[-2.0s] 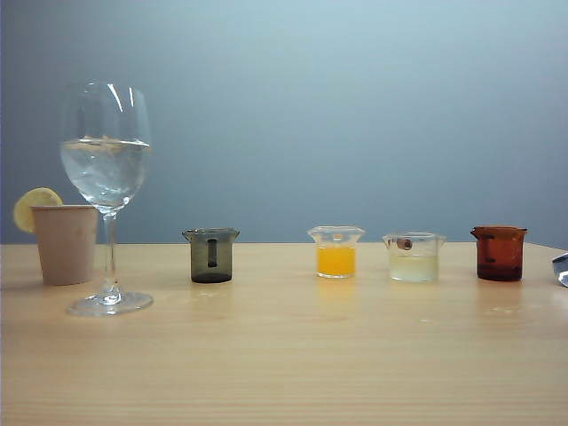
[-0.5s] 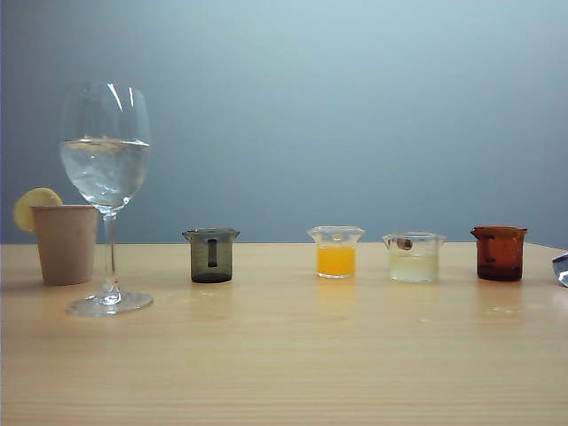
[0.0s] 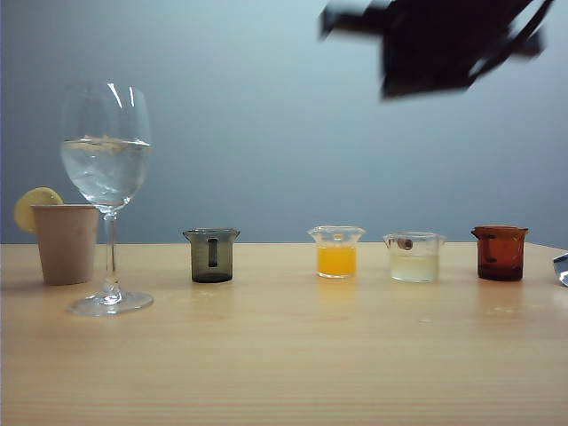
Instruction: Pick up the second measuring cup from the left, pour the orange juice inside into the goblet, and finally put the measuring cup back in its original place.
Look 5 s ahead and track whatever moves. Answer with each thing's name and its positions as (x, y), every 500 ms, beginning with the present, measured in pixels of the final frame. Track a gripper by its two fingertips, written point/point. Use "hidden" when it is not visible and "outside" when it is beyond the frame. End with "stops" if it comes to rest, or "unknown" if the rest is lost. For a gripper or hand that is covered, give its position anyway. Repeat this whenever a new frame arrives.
clear measuring cup for orange juice: (336, 251) (336, 251) (336, 251) (336, 251) (336, 251) (323, 249) (294, 174) (264, 73) (235, 53) (209, 57) (177, 62)
robot's left gripper: outside outside outside outside outside outside outside (86, 0)/(86, 0) outside outside outside
robot's right gripper: (380, 100)/(382, 101) (314, 218)/(362, 221) (273, 265)/(341, 272) (299, 259)/(358, 266) (299, 259)/(356, 264) (305, 261)/(335, 263) (260, 192)/(291, 195) (233, 86)/(266, 92) (201, 63)/(235, 72) (172, 68)/(206, 74) (144, 80)/(177, 79)

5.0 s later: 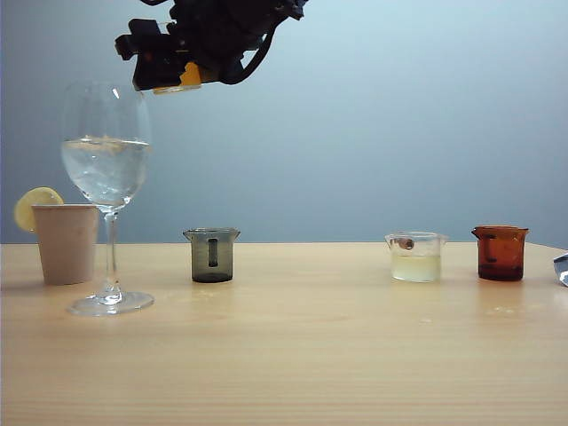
clear measuring cup for orange juice: (174, 62) (167, 61) (162, 57) (153, 46) (148, 36) (142, 31) (140, 29) (138, 29) stops
robot's right gripper: (142, 83)/(174, 80) (143, 87)/(172, 76) (144, 89)/(168, 72) (140, 85)/(160, 63) (135, 71)/(153, 45) (134, 71)/(147, 41) (134, 68)/(144, 36) (137, 69)/(143, 35) (138, 69)/(140, 32) (137, 63)/(135, 24) (130, 58)/(121, 17)

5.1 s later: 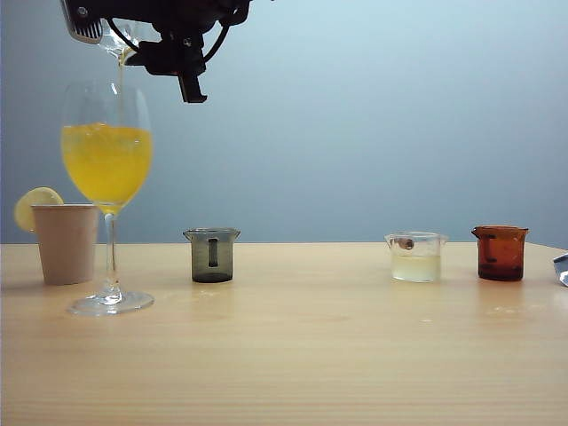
clear measuring cup for orange juice: (136, 33) (136, 31) (200, 27) (273, 55) (325, 157) (319, 223) (311, 249) (307, 254) (297, 254) stops
robot's right gripper: (129, 57)/(120, 16) (128, 54)/(119, 13) (169, 55)/(186, 27) (250, 81)/(281, 70) (295, 183)/(329, 183) (292, 231)/(323, 233) (289, 257)/(320, 257) (288, 263)/(319, 263) (272, 259)/(330, 260) (270, 263)/(332, 263) (325, 197)/(325, 197)

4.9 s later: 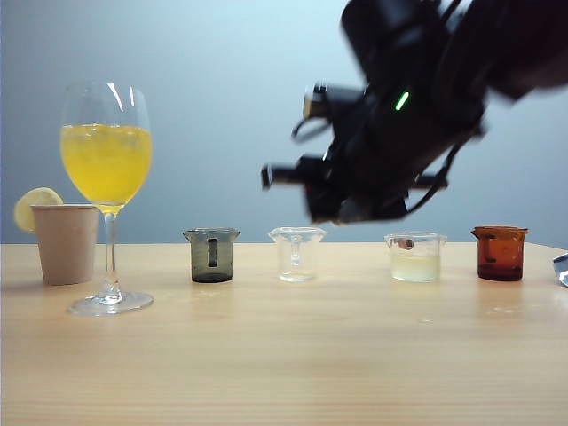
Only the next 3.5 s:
robot's right gripper: (313, 218)/(333, 219) (375, 16)/(377, 17) outside outside outside outside outside outside

